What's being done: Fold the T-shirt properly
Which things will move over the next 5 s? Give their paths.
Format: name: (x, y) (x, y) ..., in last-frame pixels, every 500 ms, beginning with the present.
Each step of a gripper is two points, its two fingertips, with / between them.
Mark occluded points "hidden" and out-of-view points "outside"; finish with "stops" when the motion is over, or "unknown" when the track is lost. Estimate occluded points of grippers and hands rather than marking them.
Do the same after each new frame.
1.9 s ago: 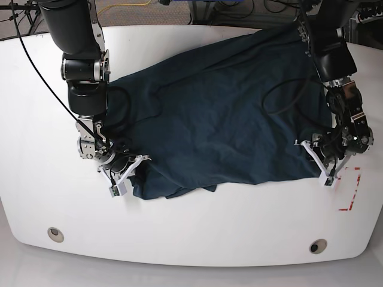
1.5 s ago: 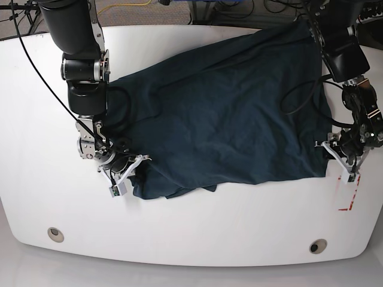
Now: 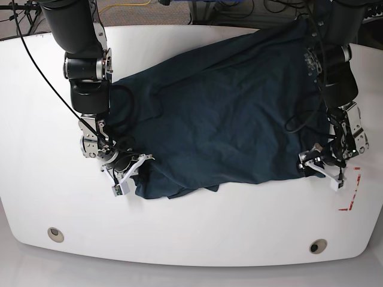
dark blue T-shirt: (225, 114) (225, 114) (226, 112) (220, 126) (213, 155) (194, 245) (186, 246) (180, 239) (193, 169) (197, 141) (198, 125)
robot's left gripper: (322, 166)/(302, 173) (311, 166)/(310, 167) (313, 167)/(313, 167) (322, 180)/(321, 180) (321, 222)/(320, 222) outside outside (347, 285)/(345, 285) (314, 174)/(313, 174) (321, 118)/(320, 118) (321, 106)/(321, 105)
robot's right gripper: (146, 179)/(145, 180) (146, 179)/(146, 180) (144, 175)/(143, 175) (124, 188)/(123, 188) (90, 225)/(89, 225) outside outside (21, 262)/(20, 262) (61, 160)/(61, 161) (82, 111)/(81, 111) (88, 82)/(88, 82)

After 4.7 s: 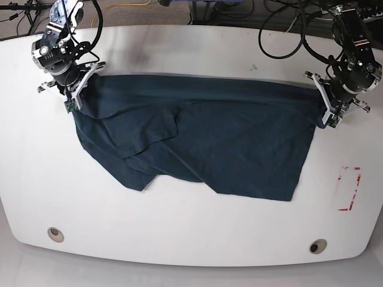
dark blue T-shirt: (199, 130) (198, 122) (198, 116) (199, 116) (199, 116) (198, 116) (197, 119) (196, 125) (194, 134) (193, 137) (191, 138)
robot's left gripper: (323, 113)/(322, 113) (317, 103)/(317, 103) (320, 124)/(303, 114) (338, 162)/(320, 152) (334, 125)/(316, 115) (325, 109)/(308, 101) (321, 122)/(319, 120) (334, 138)/(332, 137) (338, 168)/(333, 166) (347, 195)/(332, 187) (349, 212)/(332, 205)
robot's right gripper: (83, 98)/(83, 99) (92, 76)/(91, 76) (103, 67)/(85, 72) (106, 65)/(81, 73) (106, 68)/(81, 76) (105, 71)/(80, 78) (97, 74)/(89, 77) (95, 72)/(90, 73) (94, 75)/(89, 76) stops

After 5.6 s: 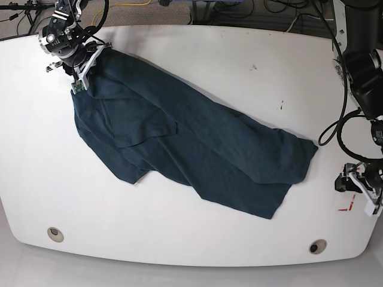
dark blue T-shirt: (188, 137) (187, 138) (186, 139) (186, 138) (186, 137) (199, 120) (204, 102) (202, 102) (199, 101) stops
robot's left gripper: (353, 198)/(337, 196) (351, 195)/(335, 194) (313, 181)/(297, 174) (292, 176)/(276, 168) (298, 159)/(283, 153) (331, 120)/(314, 113) (342, 80)/(325, 70) (360, 78)/(342, 68) (368, 96)/(349, 88) (368, 134)/(348, 127) (356, 147)/(336, 140)
robot's right gripper: (93, 75)/(88, 77) (96, 78)/(91, 80) (99, 86)/(94, 88) (97, 87)/(92, 89) (93, 78)/(88, 79) (84, 84)/(79, 85) (78, 82)/(73, 84) (73, 95)/(68, 97) (70, 114)/(58, 118) (97, 144)/(74, 151) (109, 164)/(89, 167)

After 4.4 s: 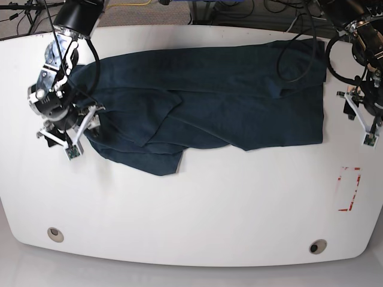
dark blue T-shirt: (197, 100) (197, 100) (196, 100) (195, 100) (195, 100) (195, 100) (195, 100) (196, 102) (200, 111) (203, 119) (203, 115)
robot's left gripper: (371, 127)/(351, 120) (356, 150)/(336, 143) (356, 147)/(336, 140) (353, 147)/(332, 142) (349, 149)/(324, 148) (339, 138)/(316, 140) (323, 144)/(303, 143) (305, 146)/(302, 146) (312, 157)/(308, 157) (317, 168)/(314, 168) (321, 153)/(318, 152)
robot's right gripper: (91, 134)/(69, 142) (106, 164)/(85, 168) (118, 159)/(99, 160) (113, 158)/(111, 158) (113, 155)/(112, 155) (114, 155)/(113, 155) (114, 155)/(113, 155) (120, 153)/(119, 153) (109, 165)/(107, 165) (99, 167)/(98, 167) (91, 151)/(90, 151)

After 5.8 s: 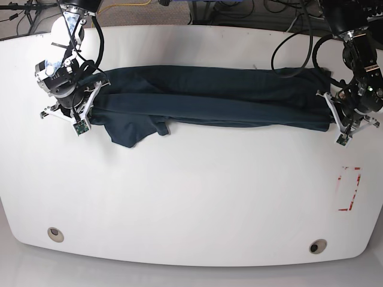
dark blue T-shirt: (203, 100) (203, 99) (203, 98) (203, 96) (203, 97) (203, 110) (202, 112) stops
robot's left gripper: (335, 128)/(332, 126) (333, 113)/(329, 111) (332, 124)/(315, 113) (326, 139)/(308, 129) (317, 109)/(310, 105) (314, 125)/(304, 120) (317, 132)/(307, 127) (314, 146)/(303, 141) (316, 142)/(305, 137) stops
robot's right gripper: (87, 120)/(86, 121) (90, 110)/(89, 110) (106, 106)/(75, 119) (115, 114)/(99, 119) (107, 103)/(106, 104) (101, 121)/(99, 122) (94, 139)/(78, 144) (115, 147)/(87, 153) (134, 150)/(108, 154) (130, 152)/(129, 152) (120, 156)/(119, 156)

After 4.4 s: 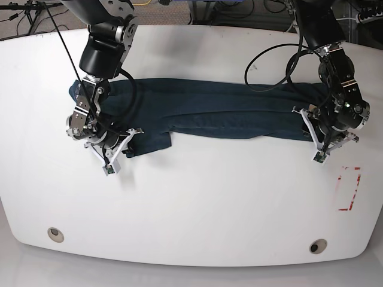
robot's right gripper: (132, 152)/(128, 153) (119, 163)/(118, 164) (136, 124)/(135, 125) (153, 98)/(149, 101) (162, 97)/(148, 107) (143, 107)/(121, 117) (147, 108)/(138, 111) (142, 120)/(133, 125) (168, 105)/(161, 110) (134, 110)/(127, 115) (127, 120)/(119, 125)

